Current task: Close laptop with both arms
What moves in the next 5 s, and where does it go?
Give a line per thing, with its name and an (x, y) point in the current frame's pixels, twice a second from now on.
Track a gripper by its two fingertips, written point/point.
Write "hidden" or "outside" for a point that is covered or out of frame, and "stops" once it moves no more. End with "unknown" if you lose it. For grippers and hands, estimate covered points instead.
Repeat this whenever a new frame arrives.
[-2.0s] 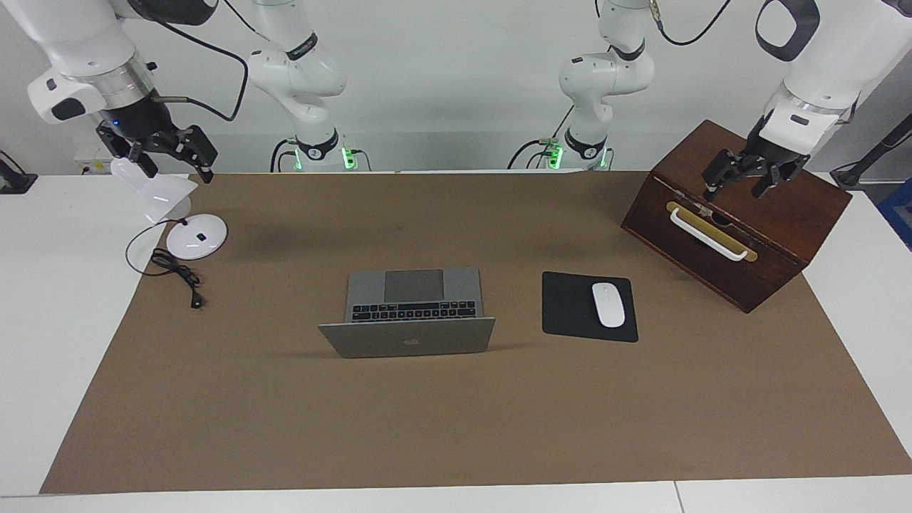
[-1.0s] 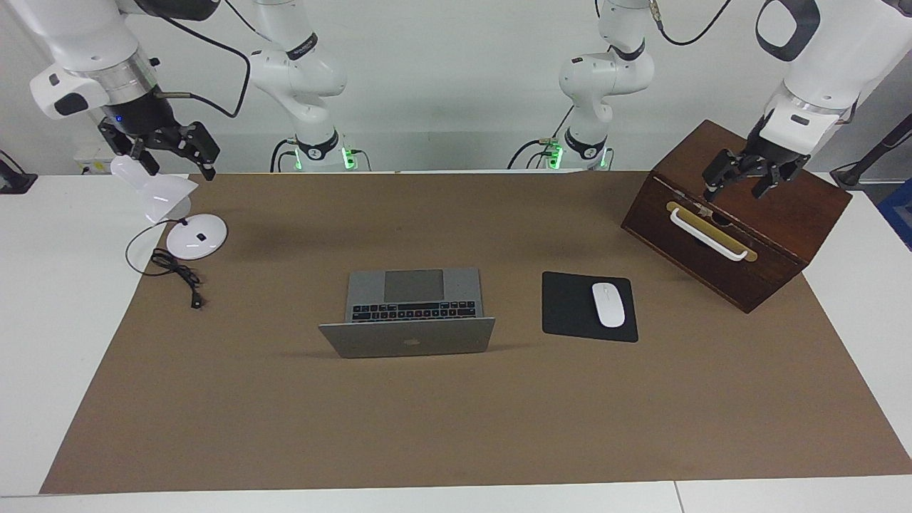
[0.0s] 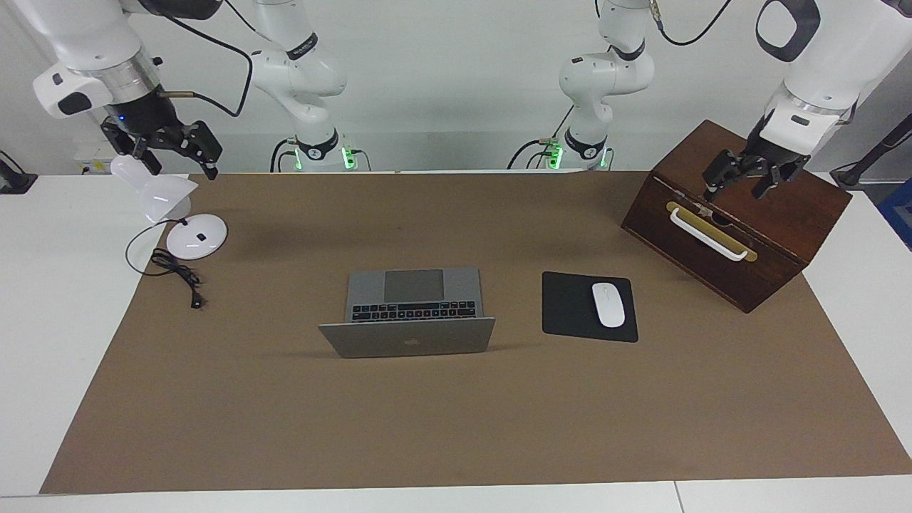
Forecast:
robot's left gripper: (712, 196)/(757, 192) (713, 196)/(757, 192) (713, 196)/(757, 192) (726, 200)/(738, 199) (732, 201)/(732, 200) (719, 214)/(720, 214) (679, 230)/(679, 230) (639, 236)/(639, 236) (598, 243)/(598, 243) (556, 250)/(556, 250) (522, 263)/(523, 263)
robot's right gripper: (159, 172)/(212, 176) (156, 170)/(208, 175) (152, 172)/(205, 177) (160, 178)/(196, 181) (172, 185)/(172, 185) (163, 187)/(163, 187) (148, 226)/(148, 226) (136, 292)/(137, 293) (150, 337)/(151, 337) stops

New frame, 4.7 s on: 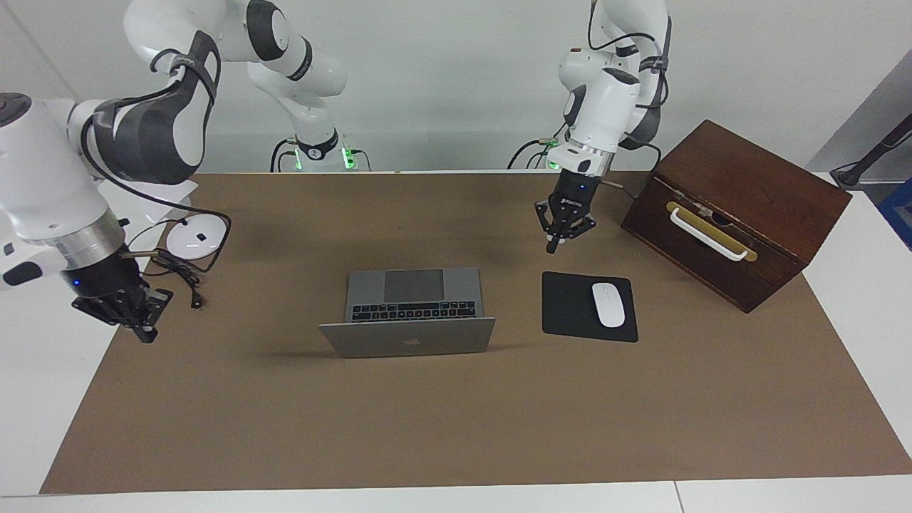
robot's left gripper: (540, 256)/(541, 256) (514, 267)/(514, 267) (495, 274)/(496, 274) (479, 275)/(480, 275) (475, 279)/(476, 279) stops
robot's right gripper: (151, 338)/(151, 338) (140, 353)/(140, 353) (181, 376)/(182, 376) (281, 382)/(282, 382) (321, 376)/(321, 376) (356, 369)/(357, 369) (381, 368)/(381, 368) (387, 356)/(388, 356) (384, 332)/(384, 332) (377, 326)/(378, 326) (387, 324)/(388, 324)

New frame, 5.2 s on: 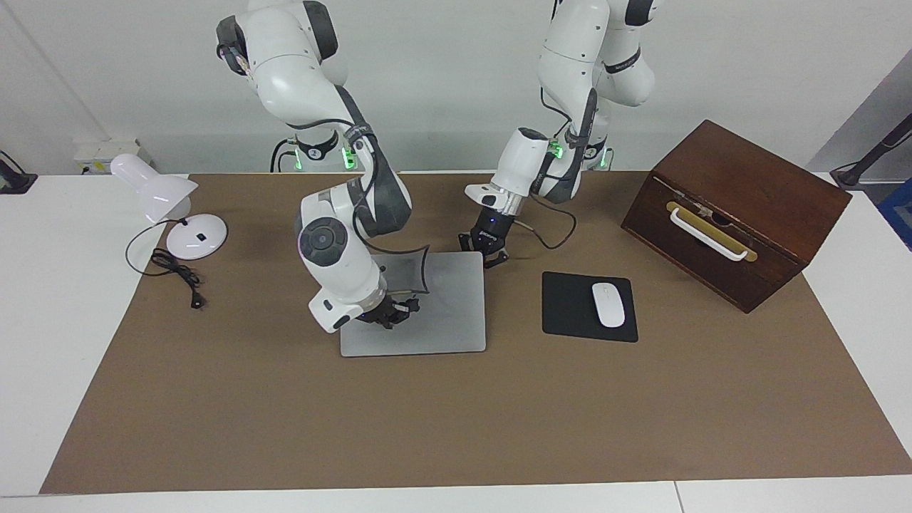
robot's left gripper: (471, 279)/(472, 279) (471, 279)/(472, 279) (471, 279)/(472, 279) (471, 279)/(472, 279) (472, 279)/(472, 279) (472, 279)/(472, 279) (480, 277)/(481, 277) (492, 259)/(492, 259) (513, 239)/(513, 239) (551, 232)/(551, 232) (610, 222)/(611, 222)
robot's right gripper: (389, 326)/(389, 326) (390, 329)/(390, 329) (390, 329)/(390, 329) (387, 329)/(387, 329) (331, 314)/(331, 314) (247, 289)/(254, 289) (183, 242)/(234, 239) (175, 198)/(231, 197) (229, 188)/(281, 184) (230, 183)/(281, 181) (235, 179)/(284, 177)

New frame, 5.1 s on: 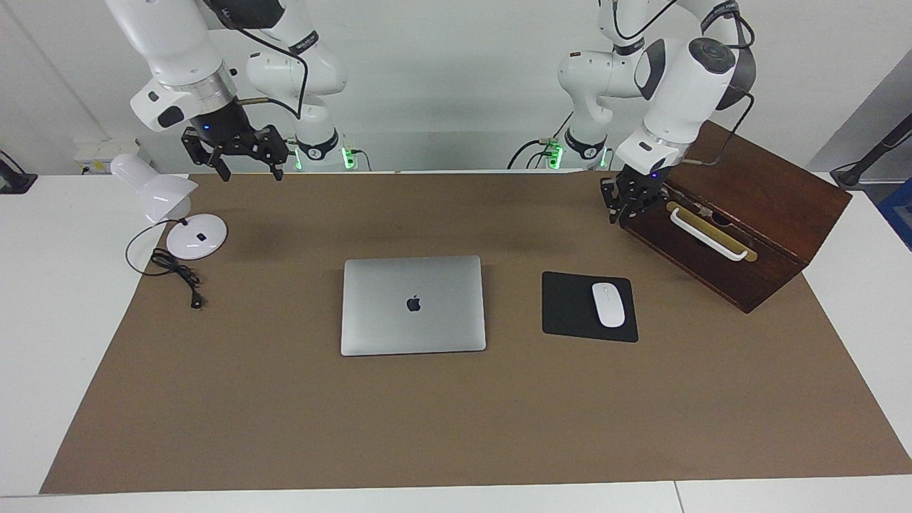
robot's left gripper: (615, 220)/(620, 221) (643, 208)/(683, 210) (682, 200)/(725, 199) (701, 194)/(746, 192) (689, 202)/(732, 200) (694, 205)/(739, 202) stops
robot's right gripper: (231, 178)/(280, 178) (209, 178)/(258, 181) (205, 178)/(255, 181) (203, 175)/(254, 179) (197, 167)/(249, 170) (193, 160)/(246, 164) (190, 154)/(243, 158) (189, 156)/(242, 159) (183, 157)/(236, 160) stops

